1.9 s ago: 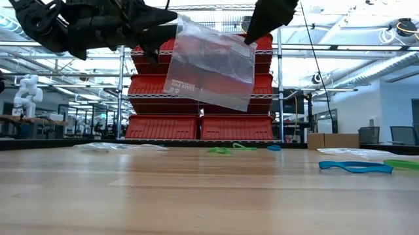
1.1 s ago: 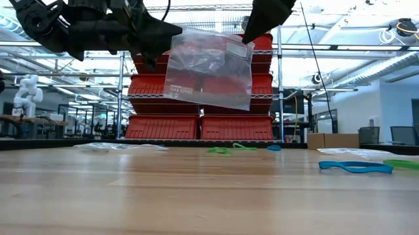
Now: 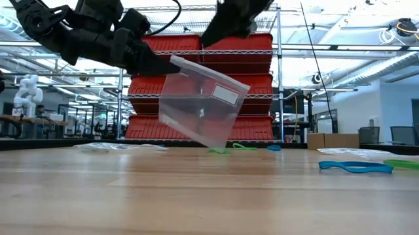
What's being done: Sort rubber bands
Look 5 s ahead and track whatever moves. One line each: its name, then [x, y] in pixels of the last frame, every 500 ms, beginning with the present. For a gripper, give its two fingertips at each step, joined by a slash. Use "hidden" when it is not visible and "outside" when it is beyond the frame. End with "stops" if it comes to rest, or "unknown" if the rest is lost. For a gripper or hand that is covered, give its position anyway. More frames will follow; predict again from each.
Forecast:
clear zip bag: [203, 101] [200, 102] [194, 102] [196, 101] [197, 99] [198, 98] [199, 97] [200, 96] [202, 96] [203, 96] [200, 98]
robot's right gripper: [200, 42]/[202, 46] [178, 55]/[181, 57] [180, 58]/[184, 59] [183, 58]/[183, 58] [195, 71]/[195, 71] [219, 65]/[219, 65] [223, 65]/[224, 66] [199, 44]/[202, 48] [184, 46]/[187, 48] [184, 53]/[186, 55] [187, 58]/[187, 58]

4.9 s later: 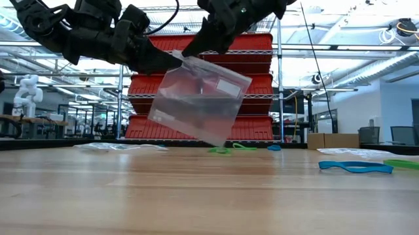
clear zip bag: [200, 98] [199, 99] [198, 100] [199, 100] [199, 100] [196, 100] [192, 101] [188, 101] [193, 103] stops
robot's right gripper: [185, 54]/[185, 55] [205, 70]/[205, 70] [236, 80]/[236, 80] [247, 85]/[247, 86] [220, 58]/[221, 60] [205, 61]/[205, 61] [201, 71]/[201, 71] [198, 71]/[198, 71] [198, 75]/[198, 75] [201, 73]/[201, 73] [193, 74]/[193, 74]

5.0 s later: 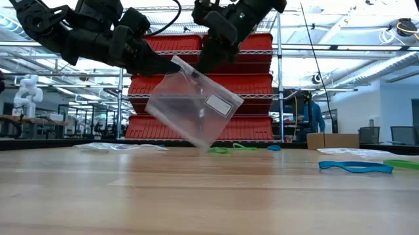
clear zip bag: [194, 102] [177, 104] [184, 108] [177, 102] [173, 94] [173, 87] [173, 85] [192, 85] [203, 91] [200, 95] [200, 96]
robot's left gripper: [180, 69]/[180, 69] [180, 69]/[180, 69] [178, 75]/[178, 75] [178, 73]/[178, 73] [182, 57]/[182, 57] [185, 50]/[185, 50] [185, 50]/[185, 50] [184, 52]/[184, 52] [183, 55]/[183, 55] [183, 57]/[183, 57] [182, 58]/[182, 58]
robot's right gripper: [193, 74]/[193, 74] [192, 102]/[192, 102] [184, 95]/[184, 95] [177, 86]/[184, 90] [176, 70]/[182, 75] [175, 70]/[176, 70] [170, 59]/[177, 70] [188, 49]/[192, 61] [217, 40]/[220, 48] [256, 117]/[258, 114] [274, 155]/[276, 152]

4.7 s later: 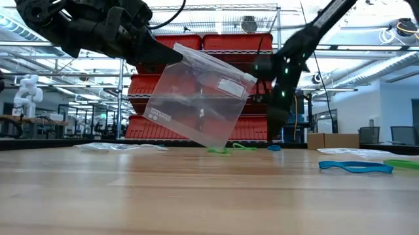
clear zip bag: [200, 96] [200, 96] [200, 96] [200, 97] [199, 99] [200, 99] [196, 97] [186, 95] [162, 75] [140, 59] [128, 56]
blue rubber band: [274, 148] [278, 149] [267, 118] [238, 70] [218, 58] [205, 67] [199, 74] [195, 73] [170, 55] [145, 43] [137, 39]
robot's left gripper: [182, 59]/[182, 58] [182, 58]/[182, 58] [182, 58]/[182, 58] [182, 59]/[182, 59] [182, 63]/[182, 63] [182, 63]/[182, 63] [183, 65]/[183, 65] [179, 69]/[179, 69] [148, 39]/[148, 39] [123, 30]/[123, 30] [117, 29]/[117, 29]
robot's right gripper: [268, 142]/[269, 138] [275, 155]/[277, 154] [268, 124]/[268, 124] [235, 62]/[235, 62] [217, 59]/[217, 59] [205, 67]/[205, 67] [195, 50]/[198, 52] [215, 58]/[217, 58] [207, 89]/[209, 90] [159, 108]/[167, 109] [146, 124]/[157, 124]

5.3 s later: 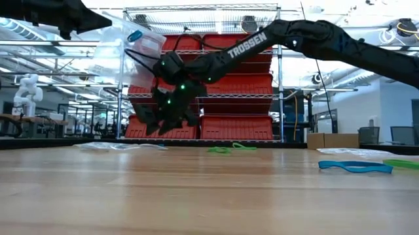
clear zip bag: [128, 54] [128, 54] [127, 55] [127, 57] [127, 59] [128, 62] [132, 69] [130, 93] [130, 121] [135, 142] [154, 142]
blue rubber band: [135, 36] [136, 37] [136, 40] [136, 42] [136, 44] [136, 47] [141, 55] [144, 83] [142, 118] [145, 143] [167, 144]
blue rubber band: [159, 146] [159, 146] [159, 146] [159, 146] [159, 146] [159, 146] [159, 146] [159, 146] [159, 146] [162, 146] [178, 147]
clear zip bag: [120, 147] [120, 147] [120, 147] [120, 147] [120, 147] [120, 147] [120, 147] [120, 147] [120, 147] [119, 147] [111, 147]
robot's left gripper: [114, 26]/[114, 26] [115, 28]/[115, 28] [115, 29]/[115, 29] [115, 31]/[115, 31] [115, 33]/[115, 33] [115, 35]/[115, 35] [122, 39]/[122, 39] [129, 67]/[129, 67] [131, 109]/[131, 109] [136, 138]/[136, 138] [159, 146]/[159, 146]
robot's right gripper: [146, 131]/[158, 131] [141, 133]/[152, 133] [148, 134]/[156, 133] [143, 137]/[149, 134] [210, 104]/[211, 104] [212, 121]/[212, 121] [209, 125]/[209, 125] [223, 108]/[223, 108] [221, 83]/[221, 83] stops

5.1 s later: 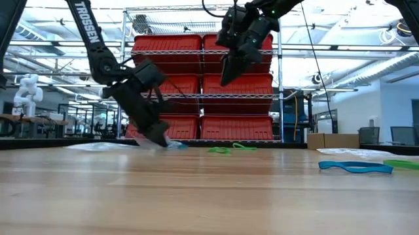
clear zip bag: [158, 142] [180, 130] [162, 101] [151, 93] [149, 95] [147, 96] stops
blue rubber band: [172, 144] [198, 130] [177, 88] [167, 80] [164, 83] [163, 85] [162, 86] [161, 88] [161, 91] [162, 95] [162, 97]
blue rubber band: [181, 147] [199, 147] [199, 147] [199, 147] [199, 147] [199, 147] [199, 147] [199, 147] [209, 141] [219, 135] [227, 131]
clear zip bag: [109, 147] [101, 148] stops
robot's left gripper: [166, 146]/[166, 146] [183, 115]/[183, 115] [160, 74]/[160, 74] [148, 66]/[148, 66] [146, 68]/[146, 68] stops
robot's right gripper: [222, 84]/[222, 84] [230, 92]/[230, 92] [224, 124]/[223, 124] [208, 124]/[212, 125] [200, 139]/[205, 139] [197, 141]/[201, 142] [200, 146]/[205, 146] [201, 147]/[206, 148] [203, 148]/[204, 147] [217, 145]/[217, 144] [226, 115]/[226, 115]

